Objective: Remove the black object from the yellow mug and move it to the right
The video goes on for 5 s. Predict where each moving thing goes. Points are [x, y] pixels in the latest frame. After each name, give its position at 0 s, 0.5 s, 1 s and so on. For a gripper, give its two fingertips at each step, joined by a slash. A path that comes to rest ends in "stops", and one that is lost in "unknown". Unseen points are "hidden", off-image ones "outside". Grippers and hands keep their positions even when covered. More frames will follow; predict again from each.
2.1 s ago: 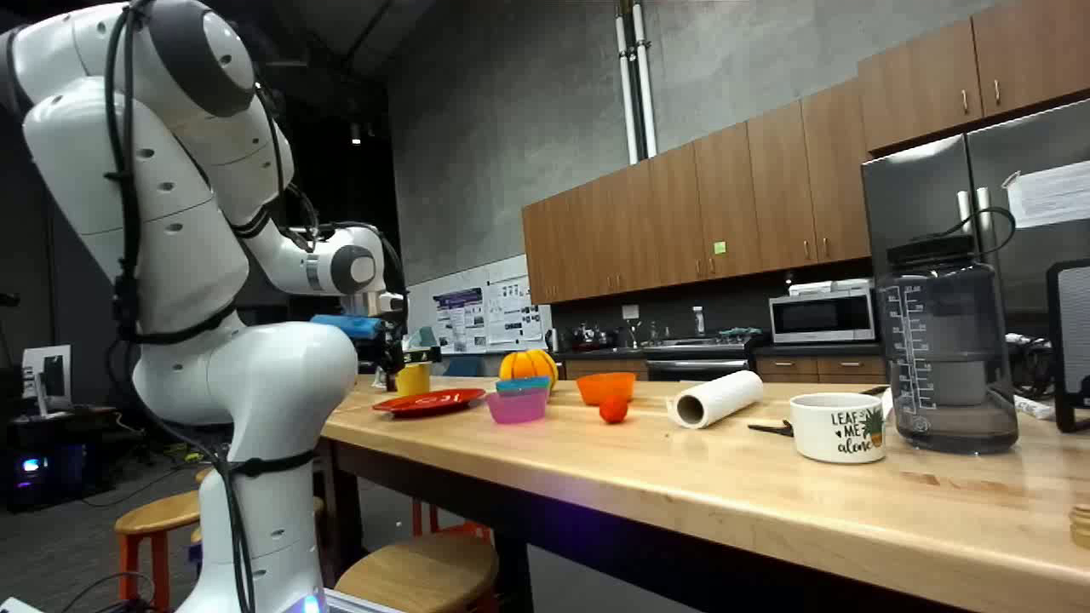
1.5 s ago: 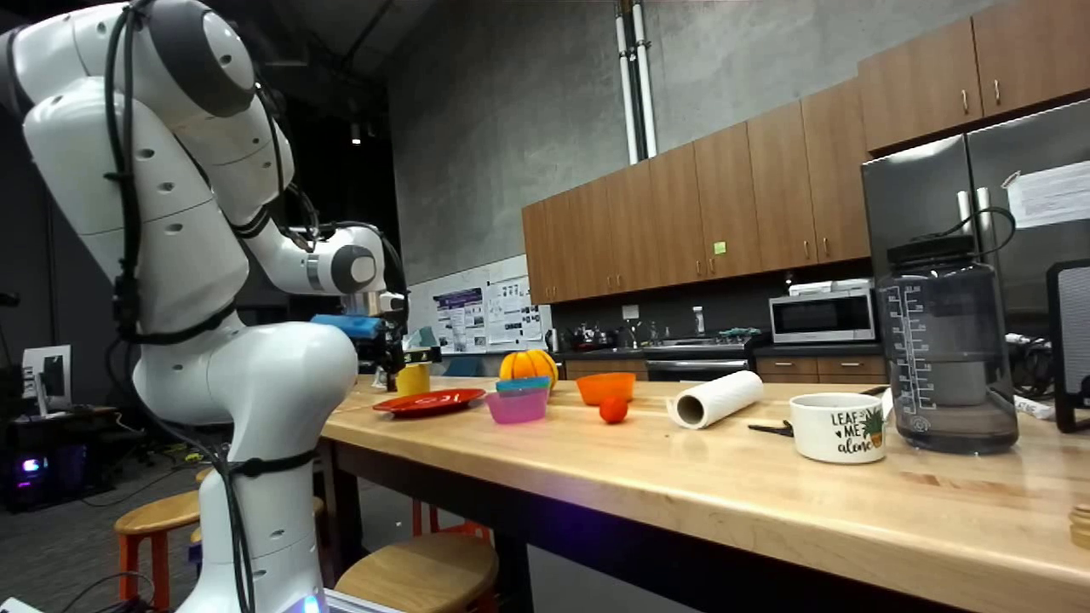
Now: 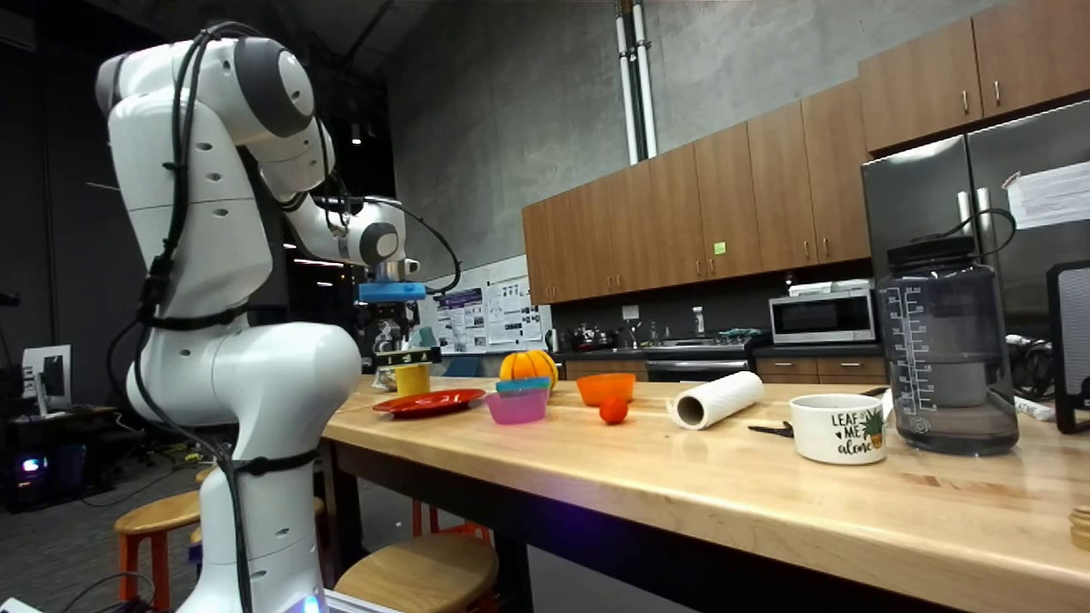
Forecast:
robot gripper: [373, 356]/[407, 354] [375, 352]/[403, 352] [373, 347]/[399, 349] [373, 347]/[399, 349] [373, 347]/[399, 349] [377, 348]/[401, 351] [382, 350]/[403, 352] [387, 351]/[405, 354] [393, 355]/[405, 357] [397, 356]/[404, 358] [403, 349]/[408, 351]

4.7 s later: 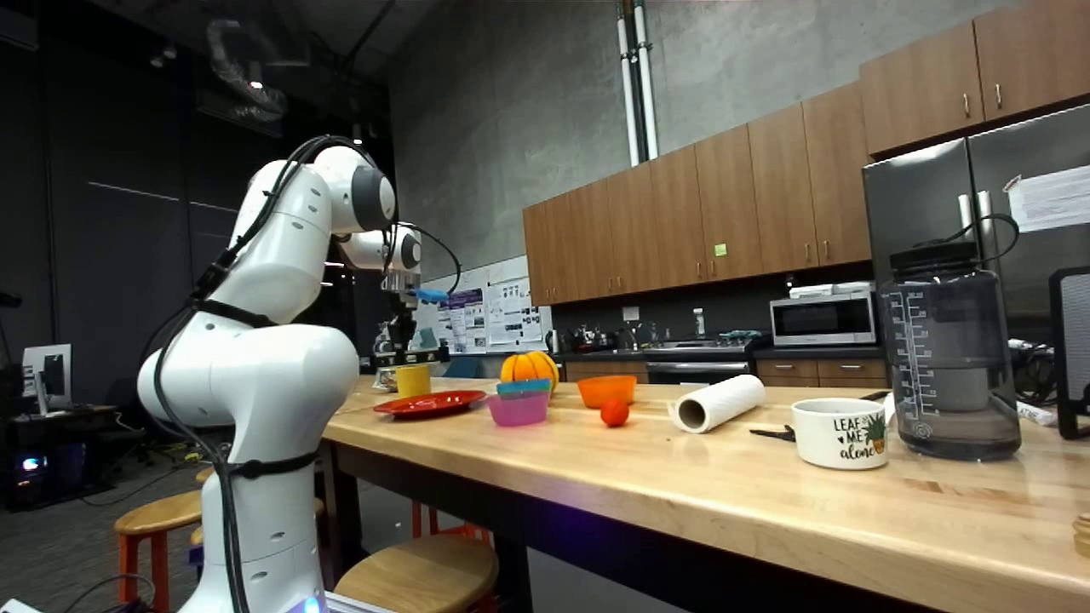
black rectangular eraser: [412, 358] [421, 348] [439, 333] [463, 319] [498, 318] [531, 326] [560, 335] [585, 337] [601, 337] [618, 347] [642, 346]
robot gripper: [399, 356]/[404, 358] [406, 346]/[411, 348] [427, 331]/[433, 333] [453, 318]/[460, 319] [487, 316]/[494, 318] [522, 322]/[531, 322] [554, 329]/[564, 329] [579, 331]/[589, 330] [599, 332]/[609, 332] [616, 340]/[627, 340] [644, 341]/[654, 341]

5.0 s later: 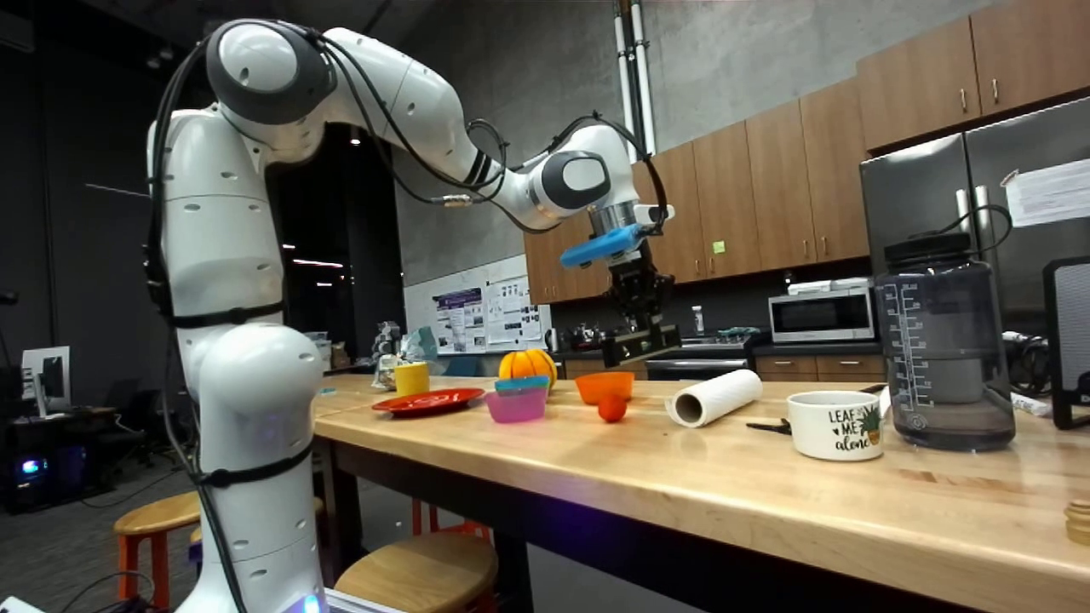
black rectangular eraser: [642, 346] [660, 342] [684, 345] [709, 349] [731, 350] [746, 365] [760, 376] [773, 386] [778, 393] stops
robot gripper: [644, 341]/[654, 341] [663, 337]/[673, 337] [687, 340]/[698, 340] [712, 342]/[724, 342] [732, 344]/[744, 344] [748, 359]/[760, 359] [761, 370]/[774, 370] [773, 379]/[786, 379] [778, 385]/[792, 385] [774, 385]/[797, 382] [765, 380]/[813, 370]

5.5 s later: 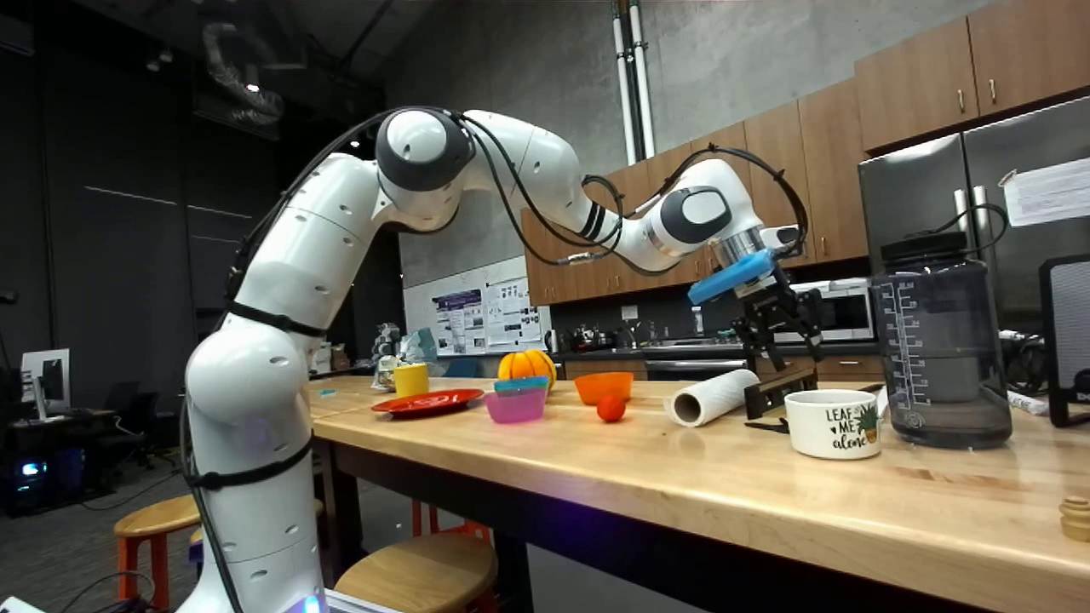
robot gripper: [777, 371]/[819, 361] [795, 370]/[803, 368] [783, 352]/[790, 351] [786, 362]/[793, 361] [788, 372]/[796, 370] [790, 382]/[799, 380] [768, 362]/[776, 361] [696, 318]/[724, 313] [616, 289]/[655, 284] [539, 269]/[581, 267] [482, 255]/[526, 255]

